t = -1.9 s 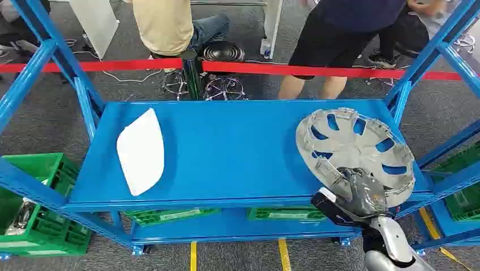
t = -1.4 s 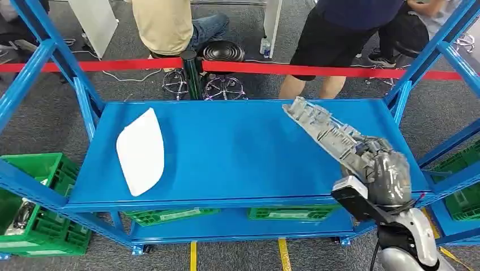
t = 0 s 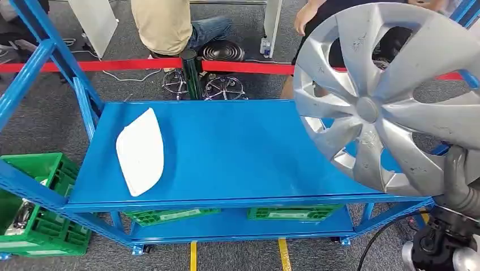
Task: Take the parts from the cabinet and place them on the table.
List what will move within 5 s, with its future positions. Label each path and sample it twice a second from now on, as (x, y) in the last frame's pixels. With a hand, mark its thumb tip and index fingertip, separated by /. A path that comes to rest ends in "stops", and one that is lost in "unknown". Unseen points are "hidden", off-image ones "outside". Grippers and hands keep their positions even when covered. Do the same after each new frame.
silver hubcap: (391, 100) (390, 101) (380, 105) (371, 93) (386, 69) (393, 65) (392, 65) (395, 67) (403, 68) (393, 73) (377, 74)
right robot hand: (456, 148)/(474, 141) (453, 148)/(472, 140) (443, 150)/(462, 139) (447, 151)/(467, 131) (472, 158)/(477, 134) (478, 159)/(479, 134) (463, 140)/(479, 118) (465, 137)/(479, 116) (470, 139)/(478, 118) (460, 138)/(474, 117) (439, 132)/(460, 114)

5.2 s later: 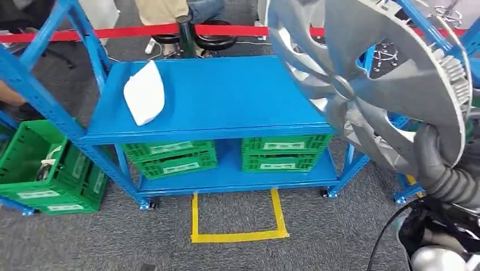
silver hubcap: (369, 73) (377, 76) (359, 81) (360, 87) (355, 88) (360, 91) (352, 89) (358, 94) (344, 90) (348, 91) (336, 87)
right robot hand: (426, 127)/(450, 111) (435, 133)/(459, 114) (414, 124)/(436, 112) (416, 126)/(440, 114) (408, 123)/(431, 112) (415, 126)/(439, 115) (404, 124)/(428, 113) (412, 131)/(437, 118) (399, 125)/(423, 113) (404, 129)/(429, 116) (391, 123)/(415, 109)

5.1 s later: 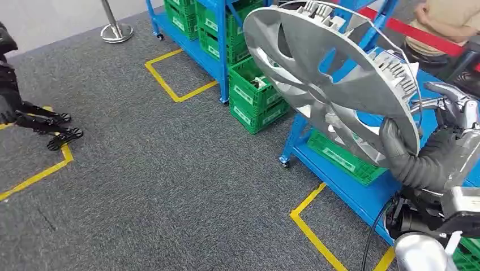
silver hubcap: (333, 85) (343, 91) (330, 92) (328, 96) (327, 98) (328, 96) (324, 96) (321, 97) (325, 95) (323, 94) (312, 94)
right robot hand: (388, 121)/(411, 107) (401, 129)/(425, 113) (385, 128)/(411, 110) (382, 130)/(406, 113) (381, 131)/(404, 116) (383, 127)/(406, 112) (379, 126)/(400, 110) (376, 128)/(397, 111) (380, 129)/(402, 112) (377, 128)/(400, 112) (366, 125)/(387, 108)

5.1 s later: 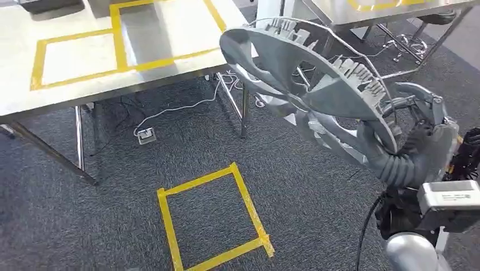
silver hubcap: (310, 94) (311, 96) (313, 97) (308, 98) (305, 100) (309, 103) (307, 109) (287, 118) (303, 99) (316, 83) (320, 79)
right robot hand: (364, 124)/(385, 107) (366, 125)/(387, 108) (367, 127)/(389, 109) (359, 124)/(380, 108) (353, 123)/(374, 108) (357, 126)/(378, 110) (353, 127)/(374, 111) (328, 121)/(349, 104) (351, 116)/(371, 100) (369, 109)/(389, 95) (371, 99)/(391, 88)

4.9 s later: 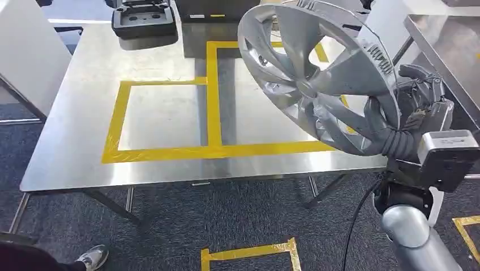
silver hubcap: (319, 78) (324, 84) (307, 97) (307, 97) (307, 97) (307, 97) (300, 110) (297, 126) (292, 133) (287, 133) (287, 134)
right robot hand: (372, 100)/(392, 87) (369, 99)/(388, 91) (344, 105)/(359, 97) (332, 104)/(338, 90) (319, 104)/(317, 84) (306, 103)/(295, 77) (295, 127)/(291, 111) (285, 156)/(279, 143) (270, 165)/(263, 147) (268, 148)/(265, 112) (305, 117)/(316, 71)

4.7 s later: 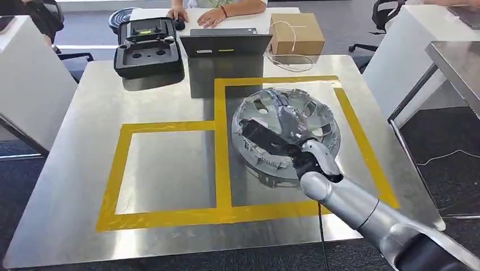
silver hubcap: (286, 134) (288, 134) (290, 135) (288, 132) (284, 129) (281, 126) (286, 111) (282, 97) (283, 87) (276, 70) (278, 57)
right robot hand: (270, 136)/(270, 91) (329, 105)/(347, 58) (441, 111)/(449, 72) outside outside outside outside outside outside outside outside

